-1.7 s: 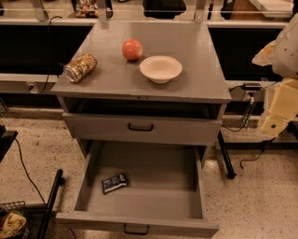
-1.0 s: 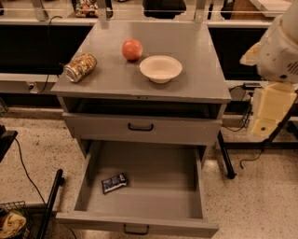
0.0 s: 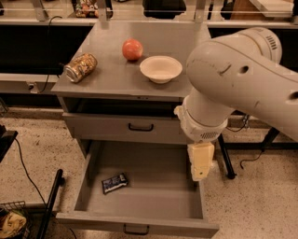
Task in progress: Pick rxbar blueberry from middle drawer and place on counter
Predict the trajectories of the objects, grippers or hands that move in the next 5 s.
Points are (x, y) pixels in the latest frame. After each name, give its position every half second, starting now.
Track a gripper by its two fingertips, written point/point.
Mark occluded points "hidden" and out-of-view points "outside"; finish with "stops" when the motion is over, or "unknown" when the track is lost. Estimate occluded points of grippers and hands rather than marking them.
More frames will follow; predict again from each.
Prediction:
robot gripper: (198, 179)/(175, 112) (193, 178)/(170, 112) (174, 183)/(150, 121) (154, 187)/(130, 131) (144, 186)/(122, 133) (127, 185)/(111, 135) (117, 186)/(103, 138) (113, 191)/(101, 147) (119, 201)/(109, 158) (125, 207)/(120, 163) (124, 208)/(120, 163)

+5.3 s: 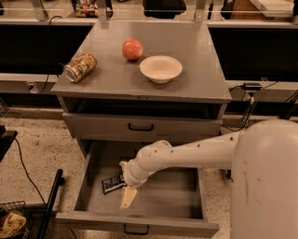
robot gripper: (123, 208)/(120, 163) (121, 204)/(121, 162) (118, 204)/(118, 162) (116, 203)/(117, 162) (115, 201)/(119, 163) (117, 201)/(123, 167) (116, 195)/(122, 169) (117, 191)/(120, 172) (117, 187)/(119, 174) (117, 187)/(119, 174) (115, 184)/(117, 171)

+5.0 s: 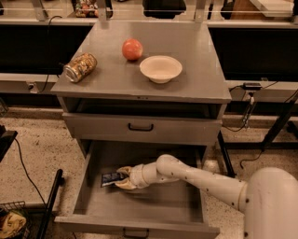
dark blue rxbar blueberry: (114, 179) (109, 173) (110, 175) (113, 178) (116, 178) (108, 179) (100, 182) (104, 170) (117, 139) (116, 128) (116, 122)
robot gripper: (115, 184)/(117, 171) (112, 178)/(112, 164) (113, 180)/(113, 165) (116, 183)/(115, 167) (120, 183)/(119, 167) (113, 183)/(111, 167) (105, 187)/(102, 168) (110, 176)/(107, 155) (122, 147)/(121, 124) (120, 135)/(120, 112) (120, 130)/(119, 107)

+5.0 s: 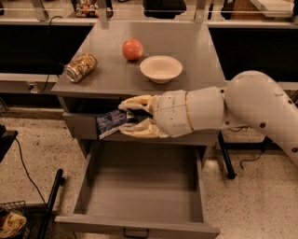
dark blue rxbar blueberry: (116, 122) (133, 96) (160, 71) (182, 70) (188, 72) (195, 74) (196, 77) (198, 77) (201, 74) (191, 106) (175, 188)
robot gripper: (120, 130)/(119, 107) (137, 103)/(137, 80) (162, 77)/(167, 56) (185, 77)/(192, 61) (191, 77)/(198, 63) (197, 78)/(205, 66) (198, 80)/(206, 68) (200, 79)/(209, 69) (203, 77)/(213, 67) (197, 84)/(213, 67) (193, 94)/(227, 60)

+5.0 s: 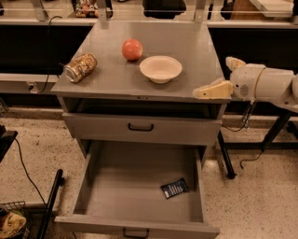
robot gripper: (193, 94)/(227, 60) (195, 104)/(225, 66) (199, 134)/(218, 85) (197, 132)/(216, 84) (196, 125)/(210, 84) (202, 136)/(213, 80) (213, 167)/(207, 108) (207, 175)/(196, 118) (188, 191)/(169, 142) (185, 201)/(164, 157) (185, 207)/(163, 166)

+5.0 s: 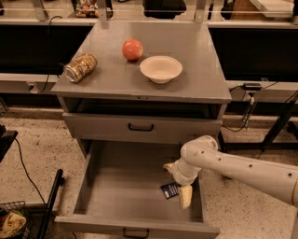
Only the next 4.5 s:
dark blue rxbar blueberry: (175, 188) (175, 188) (175, 189) (176, 190) (177, 190) (177, 185) (176, 169) (189, 146) (204, 125) (213, 102)
robot gripper: (185, 207)/(163, 166) (180, 206)/(161, 169) (175, 203)/(162, 177) (171, 200)/(165, 185) (172, 199)/(166, 186) (171, 194)/(166, 180) (168, 179)/(165, 163) (180, 156)/(180, 137) (195, 136)/(196, 114) (204, 114)/(204, 91)

